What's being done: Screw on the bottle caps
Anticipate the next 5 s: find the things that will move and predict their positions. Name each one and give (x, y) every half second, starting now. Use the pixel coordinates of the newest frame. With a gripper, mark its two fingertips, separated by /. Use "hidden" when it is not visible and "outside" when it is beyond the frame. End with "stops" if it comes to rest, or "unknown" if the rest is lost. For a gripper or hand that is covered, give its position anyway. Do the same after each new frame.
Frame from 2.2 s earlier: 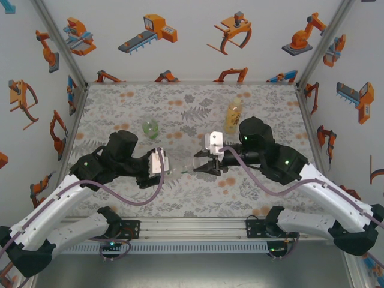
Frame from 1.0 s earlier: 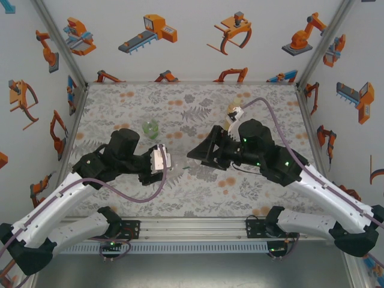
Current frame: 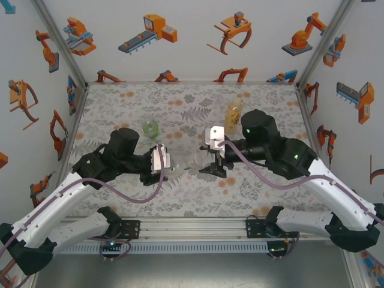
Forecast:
clear bottle with white and green label: (179, 165) (178, 165) (178, 165) (177, 164) (176, 164) (178, 164) (190, 146) (201, 128) (204, 124) stops
white bottle cap: (199, 159) (199, 159) hidden hidden hidden hidden hidden hidden hidden hidden (206, 108)
robot's left gripper: (172, 162)/(173, 176) (173, 162)/(173, 177) (170, 163)/(170, 178) (168, 161)/(170, 175) (168, 155)/(171, 174) (170, 150)/(174, 171) (167, 151)/(172, 171) (161, 157)/(167, 176) (159, 159)/(165, 178) stops
robot's right gripper: (195, 167)/(195, 148) (193, 164)/(192, 152) (191, 154)/(195, 147) (196, 145)/(202, 149) (195, 146)/(201, 151) (197, 144)/(205, 147) (200, 124)/(209, 124) (199, 105)/(208, 104) (204, 102)/(212, 100) (202, 100)/(212, 98) (201, 96)/(213, 94)

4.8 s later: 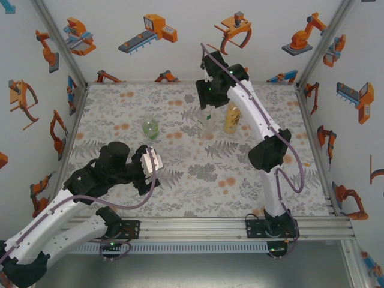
bottle with bright green label: (151, 128) (151, 128) (151, 128) (151, 128) (151, 128) (151, 128) (151, 127) (151, 125) (151, 123) (163, 121) (164, 127)
robot's left gripper: (159, 159)/(165, 178) (154, 152)/(164, 168) (141, 135)/(159, 144) (142, 127)/(160, 133) (144, 121)/(158, 126) (146, 115)/(158, 119) (148, 112)/(160, 115) (149, 107)/(159, 110) (150, 108)/(159, 111) (166, 105)/(173, 112) (168, 110)/(172, 120)
robot's right gripper: (201, 98)/(213, 97) (203, 95)/(215, 93) (219, 106)/(232, 104) (228, 115)/(241, 114) (227, 113)/(240, 112) (224, 114)/(237, 112) (224, 114)/(237, 113) (222, 115)/(235, 113) (223, 115)/(235, 113) (218, 123)/(229, 120) (202, 138)/(208, 125)

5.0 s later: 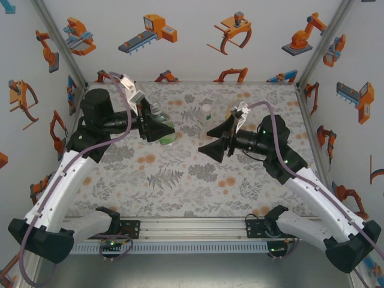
bottle with bright green label: (164, 127) (172, 131) (174, 131) (175, 123) (177, 116) (178, 113) (168, 114) (146, 114) (134, 121) (128, 129) (128, 132)
robot's left gripper: (168, 110)/(172, 120) (177, 114)/(178, 125) (182, 116)/(182, 127) (183, 103)/(182, 120) (186, 99)/(186, 117) (185, 101)/(185, 116) (179, 103)/(182, 117) (145, 98)/(153, 111) (135, 107)/(144, 118) (127, 117)/(136, 128) (130, 119)/(139, 130)
robot's right gripper: (201, 138)/(208, 125) (178, 149)/(182, 130) (174, 141)/(175, 129) (175, 131)/(177, 118) (174, 127)/(176, 112) (175, 125)/(177, 110) (172, 136)/(178, 118) (165, 147)/(174, 138) (158, 153)/(168, 149) (158, 164)/(168, 160) (159, 167)/(167, 163)

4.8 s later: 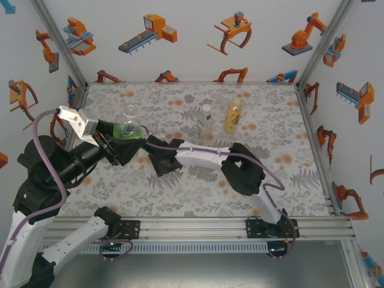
bottle with bright green label: (128, 132) (129, 133) (137, 130) (149, 125) stops
robot's left gripper: (129, 119)/(138, 130) (131, 119)/(140, 130) (139, 118)/(148, 128) (151, 115)/(159, 123) stops
robot's right gripper: (158, 165)/(167, 162) (161, 167)/(167, 164) (191, 166)/(198, 164) (218, 169)/(225, 169) (215, 169)/(224, 169) (215, 165)/(223, 165) (215, 167)/(223, 167) (215, 169)/(223, 169) (214, 170)/(217, 170) (203, 166)/(208, 168) (210, 166)/(217, 168)

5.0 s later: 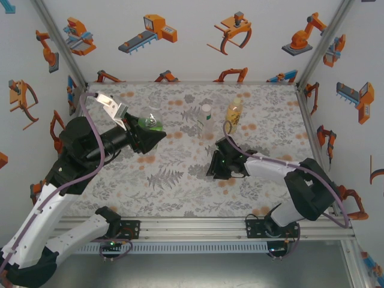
bottle with bright green label: (151, 124) (148, 125) (147, 125) (147, 125) (147, 125) (147, 125) (147, 125) (148, 125) (152, 129) (160, 142) (169, 161)
translucent bottle cap: (209, 178) (209, 178) (209, 178) (209, 178) (209, 179) (209, 179) (209, 179) (209, 179) (209, 176) (208, 171) (207, 164)
robot's left gripper: (152, 115)/(160, 123) (150, 116)/(158, 124) (148, 115)/(157, 123) (148, 115)/(157, 123) (148, 116)/(157, 123) (148, 116)/(157, 123) (149, 115)/(157, 123) (149, 115)/(157, 123) (150, 116)/(158, 124) (172, 137)/(178, 147) (179, 157)/(181, 170)
robot's right gripper: (210, 166)/(217, 168) (203, 162)/(212, 163) (205, 167)/(213, 167) (204, 169)/(212, 169) (204, 170)/(212, 170) (204, 168)/(212, 168) (204, 168)/(212, 168) (204, 169)/(212, 169) (204, 169)/(211, 168) (204, 156)/(211, 155) (204, 149)/(209, 144)

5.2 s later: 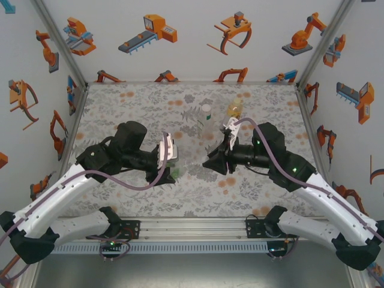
translucent bottle cap: (206, 161) (200, 167) (199, 168) (197, 168) stops
robot's right gripper: (202, 155)/(205, 148) (198, 166)/(198, 156) (196, 167)/(195, 157) (195, 166)/(195, 157) (195, 166)/(195, 157) (194, 170)/(194, 160) (192, 164)/(193, 156) (194, 154)/(197, 157) (197, 149)/(202, 156) (200, 143)/(208, 140) (197, 167)/(197, 151)

